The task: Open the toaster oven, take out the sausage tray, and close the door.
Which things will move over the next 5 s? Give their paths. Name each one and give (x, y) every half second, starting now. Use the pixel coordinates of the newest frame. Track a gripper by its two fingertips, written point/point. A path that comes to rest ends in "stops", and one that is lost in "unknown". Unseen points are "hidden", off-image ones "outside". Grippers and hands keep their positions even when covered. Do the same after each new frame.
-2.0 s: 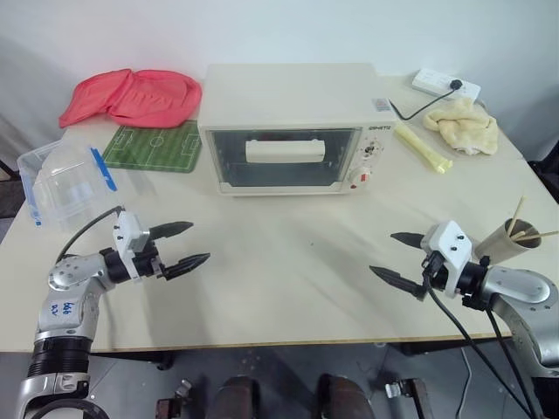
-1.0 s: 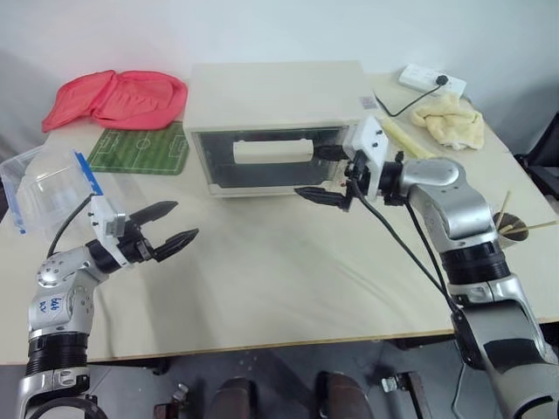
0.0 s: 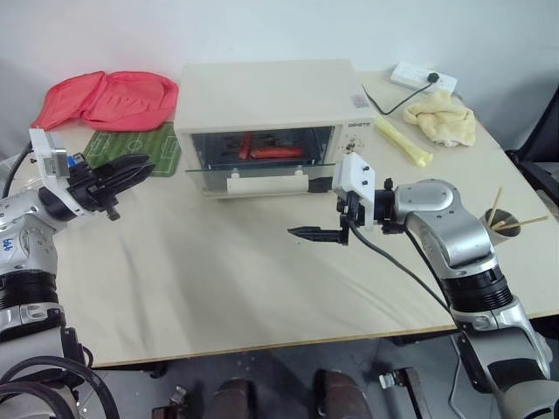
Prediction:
glass toaster oven door: (266, 181) (270, 189) (274, 198) (278, 207) (277, 216) (277, 222) (270, 224) (268, 224) stops
metal baking tray: (263, 146) (266, 146) (269, 145) (273, 145) (273, 145) (274, 145) (265, 146) (262, 146) (260, 147) stops
red sausage: (245, 145) (248, 144) (252, 144) (255, 143) (255, 143) (256, 143) (245, 144) (244, 144) stops
red sausage: (276, 153) (280, 153) (283, 152) (286, 152) (287, 152) (287, 152) (278, 152) (275, 152) (273, 145) stops
left gripper: (149, 156)/(155, 165) (177, 169)/(179, 173) (198, 183)/(200, 187) (218, 197)/(221, 202) (225, 202)/(226, 206) (227, 199)/(229, 203) (187, 181)/(208, 200) (183, 186)/(211, 205) (186, 185)/(215, 204) stops
right gripper: (297, 185)/(287, 230) (322, 208)/(312, 251) (352, 233)/(343, 273) (382, 258)/(375, 295) (344, 218)/(333, 252) (288, 183)/(275, 211) (272, 145)/(268, 179) (267, 158)/(266, 178) (269, 146)/(266, 170) (259, 160)/(259, 165) (259, 162)/(259, 167)

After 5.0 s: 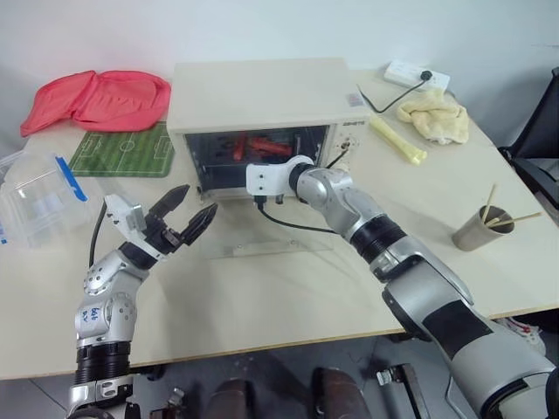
metal baking tray: (258, 148) (256, 151) (254, 161) (255, 170) (257, 179) (258, 188) (263, 190) (269, 208) (271, 215) (270, 214) (266, 224)
red sausage: (239, 145) (239, 148) (239, 160) (240, 169) (240, 178) (241, 186) (246, 189) (252, 210) (251, 219) (252, 218) (249, 229)
red sausage: (270, 147) (270, 152) (272, 166) (274, 175) (276, 186) (278, 196) (283, 198) (293, 214) (295, 219) (295, 216) (294, 231)
left gripper: (190, 185)/(218, 203) (192, 185)/(219, 204) (189, 189)/(215, 207) (181, 189)/(205, 206) (176, 189)/(200, 205) (155, 185)/(179, 196) (156, 191)/(180, 200) (173, 203)/(189, 211) (202, 209)/(202, 225) (218, 218)/(216, 239) (225, 230)/(224, 235)
right gripper: (259, 162)/(259, 167) (261, 163)/(261, 169) (261, 177)/(262, 182) (262, 187)/(263, 192) (263, 197)/(264, 203) (261, 208)/(263, 214) (267, 211)/(269, 216) (278, 229)/(281, 235) (282, 235)/(285, 241) (283, 233)/(286, 239) (280, 248)/(284, 254)

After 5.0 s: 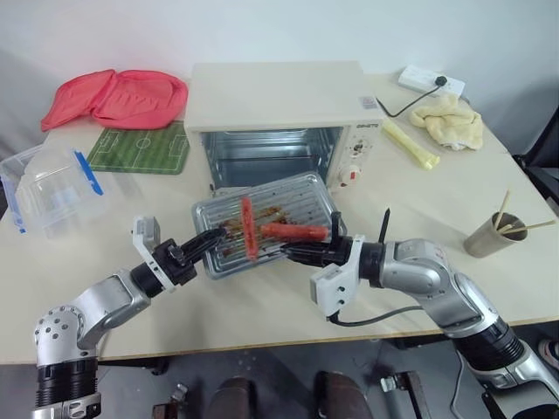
glass toaster oven door: (274, 222) (276, 222) (276, 222) (276, 222) (275, 222) (274, 222) (275, 209) (271, 166) (268, 160) (271, 159) (281, 159)
metal baking tray: (266, 224) (270, 235) (270, 238) (239, 236) (189, 247) (136, 258) (119, 262) (171, 279) (221, 263) (260, 260) (282, 263)
red sausage: (249, 229) (252, 239) (252, 242) (223, 239) (179, 249) (137, 258) (123, 262) (172, 279) (216, 265) (252, 263) (274, 266)
red sausage: (294, 231) (297, 238) (297, 244) (266, 239) (224, 243) (181, 249) (167, 251) (210, 273) (258, 265) (289, 262) (311, 272)
left gripper: (225, 230)/(224, 235) (230, 238)/(228, 244) (231, 242)/(229, 247) (198, 242)/(197, 248) (151, 258)/(151, 263) (103, 277)/(105, 282) (88, 283)/(89, 288) (135, 292)/(135, 298) (181, 267)/(180, 273) (219, 256)/(218, 262) (246, 252)/(244, 257)
right gripper: (280, 248)/(284, 254) (283, 257)/(286, 263) (279, 248)/(292, 289) (327, 238)/(335, 288) (335, 240)/(338, 268) (328, 247)/(329, 253) (321, 228)/(321, 230) (310, 166)/(310, 169) (322, 163)/(323, 167) (345, 204)/(346, 207) (352, 215)/(352, 218)

